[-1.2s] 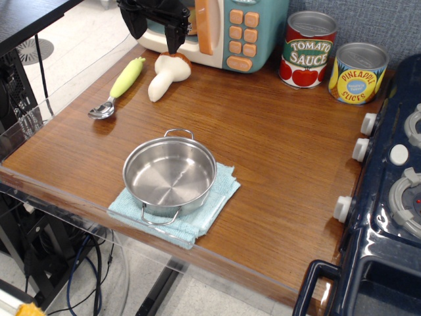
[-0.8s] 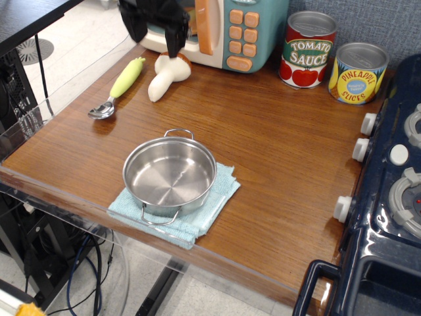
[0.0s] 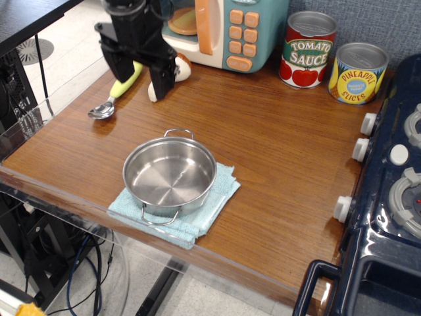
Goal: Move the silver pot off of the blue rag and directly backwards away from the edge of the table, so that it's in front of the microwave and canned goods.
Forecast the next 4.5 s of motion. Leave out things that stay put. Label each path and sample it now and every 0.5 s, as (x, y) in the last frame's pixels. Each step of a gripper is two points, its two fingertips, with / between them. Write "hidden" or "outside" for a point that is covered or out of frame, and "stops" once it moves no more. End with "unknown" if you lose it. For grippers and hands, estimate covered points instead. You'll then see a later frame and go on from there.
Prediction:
silver pot: (170, 176) (170, 176) (170, 176) (170, 177) (173, 175) (191, 138) (218, 81) (229, 98) (233, 101) (232, 99)
black robot gripper: (124, 82)/(161, 99) (117, 116)/(154, 135) (115, 147)/(149, 171) (132, 166)/(151, 179) (138, 168)/(146, 173) (156, 136)/(162, 140) (182, 87)/(187, 90) (196, 98)/(201, 101) (200, 99)/(206, 103) (190, 98)/(209, 106)

